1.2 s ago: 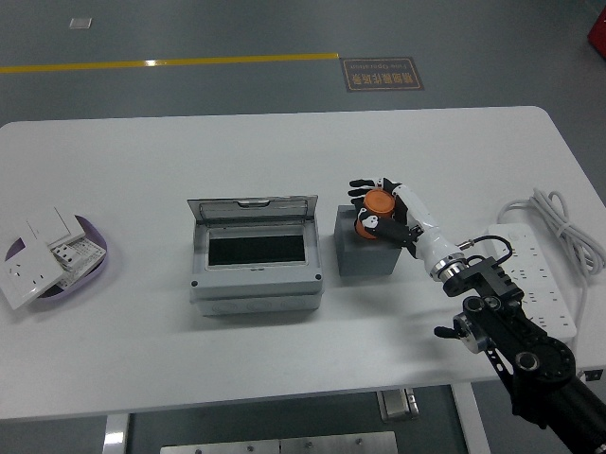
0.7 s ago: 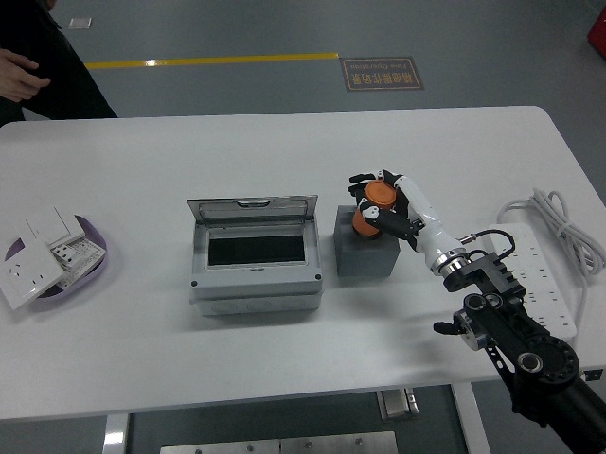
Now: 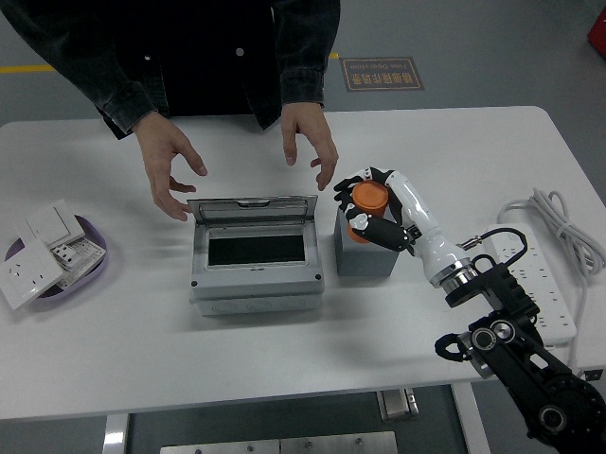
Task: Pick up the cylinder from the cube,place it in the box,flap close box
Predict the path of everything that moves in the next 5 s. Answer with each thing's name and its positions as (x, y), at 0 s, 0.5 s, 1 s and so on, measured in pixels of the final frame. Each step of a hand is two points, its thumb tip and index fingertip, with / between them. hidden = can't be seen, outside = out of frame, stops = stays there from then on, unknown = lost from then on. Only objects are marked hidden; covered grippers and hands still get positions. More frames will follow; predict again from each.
orange cylinder: (365, 212) (306, 230) (274, 233) (269, 232) (266, 240) (265, 250) (267, 256) stops
tinted transparent box flap: (254, 209) (254, 199) (254, 198) (254, 198) (254, 198) (254, 198) (254, 198) (254, 198) (254, 201) (254, 217) (255, 242)
white and black robot hand: (348, 213)/(334, 189) (276, 246)/(260, 228) (248, 250)/(233, 238) (245, 248)/(232, 236) (241, 256)/(228, 237) (231, 267)/(221, 240) (214, 243)/(211, 214) (222, 183)/(221, 158) (238, 181)/(238, 157) (238, 228)/(236, 200) (228, 260)/(223, 228)
human hand on the left: (205, 174)/(186, 219) (223, 176)/(193, 229) (229, 175)/(193, 230) (231, 175)/(193, 231) (231, 175)/(193, 232) (231, 175)/(193, 232) (230, 173)/(193, 231) (228, 172)/(193, 231) (229, 175)/(193, 231) (230, 178)/(191, 234) (197, 147)/(159, 195)
human hand on the right: (291, 164)/(321, 189) (290, 177)/(322, 216) (288, 173)/(319, 219) (286, 174)/(319, 220) (286, 174)/(319, 222) (286, 174)/(319, 223) (286, 174)/(319, 224) (287, 174)/(319, 224) (288, 173)/(319, 224) (289, 178)/(321, 224) (271, 159)/(296, 189)

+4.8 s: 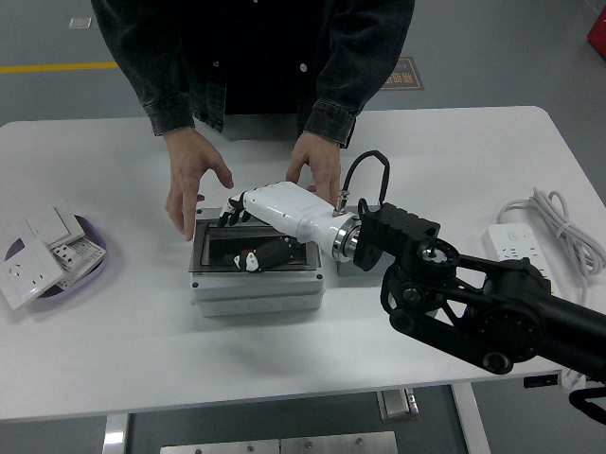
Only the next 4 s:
white and black robot hand: (224, 258)/(219, 225) (234, 263)/(230, 233) (268, 222)/(262, 195) (330, 199)/(321, 176) (358, 192)/(343, 160) (360, 189)/(347, 161) (385, 185)/(375, 158) (390, 180)/(381, 150) (383, 173)/(373, 139)
human hand on the left: (231, 186)/(188, 239) (146, 89)/(115, 129) outside outside outside outside outside outside outside
human hand on the right: (290, 185)/(326, 223) (243, 119)/(252, 138) outside outside outside outside outside outside outside

